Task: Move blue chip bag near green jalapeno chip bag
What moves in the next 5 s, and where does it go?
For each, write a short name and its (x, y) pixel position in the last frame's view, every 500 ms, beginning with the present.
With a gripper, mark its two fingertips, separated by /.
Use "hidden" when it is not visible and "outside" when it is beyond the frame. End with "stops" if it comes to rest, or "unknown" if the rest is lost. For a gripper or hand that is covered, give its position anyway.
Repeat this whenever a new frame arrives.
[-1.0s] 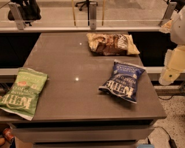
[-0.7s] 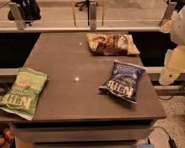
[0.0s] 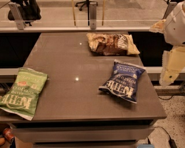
blue chip bag: (123, 81) (123, 81) (123, 81) (123, 81) (123, 81) (124, 81) (124, 79) (123, 76) (121, 71) (111, 65) (96, 58)
robot gripper: (150, 30)/(163, 85) (134, 37)/(160, 88) (121, 48)/(157, 93) (112, 56)/(153, 94) (109, 67)/(146, 93) (112, 75)/(137, 91) (115, 77)/(133, 87) (116, 74)/(132, 82) (115, 69)/(130, 77) (104, 63)/(120, 70) (89, 57)/(105, 62)

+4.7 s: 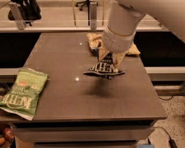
blue chip bag: (107, 62) (90, 56) (77, 54) (65, 54) (55, 57) (47, 61) (41, 60) (37, 58) (36, 56) (37, 57) (41, 61)
robot gripper: (100, 61)/(115, 68) (84, 55)/(99, 60) (70, 53)/(85, 57) (58, 54)/(74, 57) (48, 56)/(64, 60) (40, 60)/(56, 62) (34, 59)/(51, 61) (30, 57)/(47, 59) (28, 56)/(45, 57) (26, 55)/(47, 57) (22, 54)/(54, 56)

